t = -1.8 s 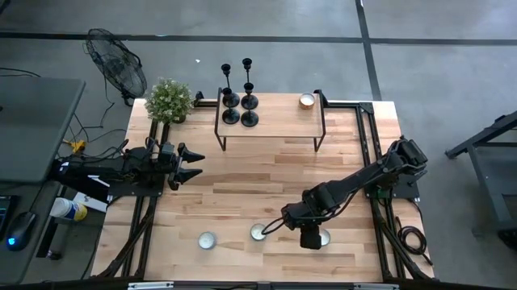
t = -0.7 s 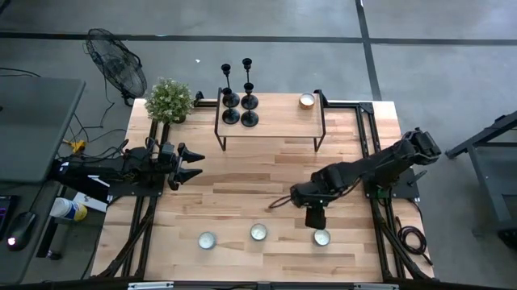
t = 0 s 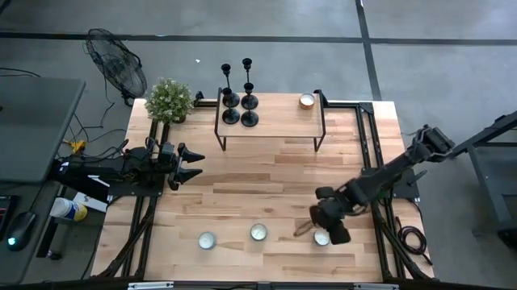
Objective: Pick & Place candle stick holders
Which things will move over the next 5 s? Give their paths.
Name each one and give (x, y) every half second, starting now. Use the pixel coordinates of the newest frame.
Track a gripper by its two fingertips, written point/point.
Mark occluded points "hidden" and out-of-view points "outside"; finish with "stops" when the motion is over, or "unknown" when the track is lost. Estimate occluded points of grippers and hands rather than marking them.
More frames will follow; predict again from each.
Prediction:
white candle in silver tin: (322, 238) (322, 238) (322, 238) (322, 238) (322, 238) (322, 238) (319, 234) (311, 216) (304, 198) hidden hidden
robot's right gripper: (323, 228)/(320, 218) (323, 235)/(320, 227) (322, 234)/(319, 227) (321, 234)/(319, 226) (321, 233)/(320, 228) (321, 232)/(321, 231) (318, 227)/(318, 227) (313, 209)/(313, 209) (300, 172)/(300, 172) (301, 141)/(301, 141) (312, 124)/(312, 124)

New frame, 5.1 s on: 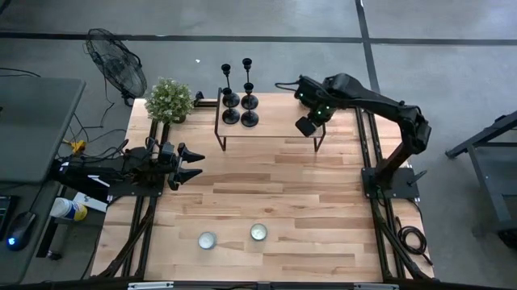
robot's right gripper: (314, 122)/(314, 122) (314, 116)/(314, 116) (315, 114)/(315, 114) (313, 115)/(313, 115) (313, 115)/(313, 115) (313, 115)/(313, 115) (314, 115)/(314, 115) (312, 116)/(316, 113) (316, 121)/(320, 118) (302, 153)/(303, 149) (309, 177)/(309, 173)

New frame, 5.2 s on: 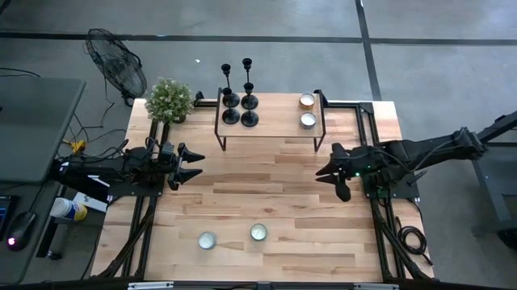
robot's left gripper: (205, 159)/(202, 172) (205, 159)/(202, 172) (205, 159)/(202, 172) (205, 163)/(201, 175) (201, 168)/(198, 182) (190, 185)/(186, 196) (185, 194)/(182, 205) (183, 213)/(180, 226) (184, 228)/(185, 241) (190, 240)/(191, 253) (190, 243)/(191, 256)
robot's right gripper: (315, 179)/(315, 175) (320, 178)/(319, 173) (322, 175)/(322, 170) (323, 175)/(322, 171) (322, 175)/(322, 171) (324, 179)/(323, 175) (326, 181)/(325, 177) (326, 181)/(325, 177) (327, 182)/(326, 178) stops

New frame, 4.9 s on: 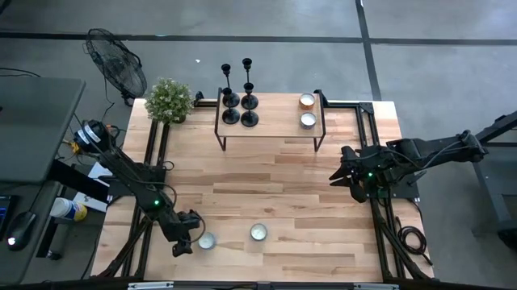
white candle in bluish tin: (207, 240) (207, 240) (207, 240) (207, 240) (224, 230) (233, 229) (235, 229) (236, 229) (242, 226) (254, 220) (254, 220)
robot's left gripper: (190, 242)/(191, 255) (192, 245)/(192, 252) (192, 252)/(192, 253) (199, 252)/(199, 252) (214, 234)/(214, 234) (231, 218)/(231, 218) (211, 230)/(211, 230) (219, 235)/(219, 235) (234, 229)/(234, 229) (248, 210)/(248, 210) (238, 225)/(238, 225)

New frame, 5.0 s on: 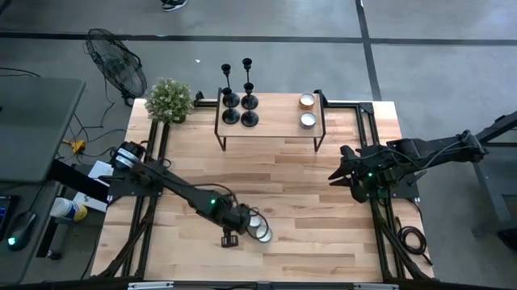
white candle in bluish tin: (254, 220) (254, 220) (263, 216) (273, 212) stops
robot's left gripper: (238, 225)/(238, 225) (240, 225)/(240, 225) (259, 215)/(259, 215) (266, 194)/(266, 194) (247, 183)/(247, 183) (226, 169)/(226, 169) (212, 170)/(212, 170) (206, 173)/(206, 173) (203, 165)/(203, 165) stops
robot's right gripper: (329, 184)/(328, 180) (328, 183)/(327, 179) (327, 183)/(326, 178) (326, 184)/(325, 179) (326, 183)/(325, 179) (321, 181)/(320, 177) (305, 185)/(305, 181) (294, 196)/(294, 196) (288, 213)/(288, 213) (293, 215)/(293, 215) (290, 220)/(290, 220)

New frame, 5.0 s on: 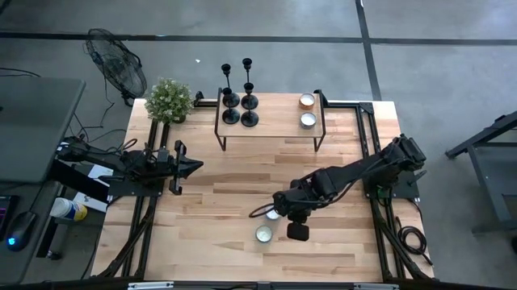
robot's right gripper: (290, 220)/(290, 220) (274, 209)/(274, 209) (271, 204)/(271, 204) (268, 190)/(268, 190) (280, 175)/(280, 175) (282, 188)/(282, 188) (279, 195)/(285, 194) (278, 206)/(288, 203) (278, 211)/(286, 208) stops

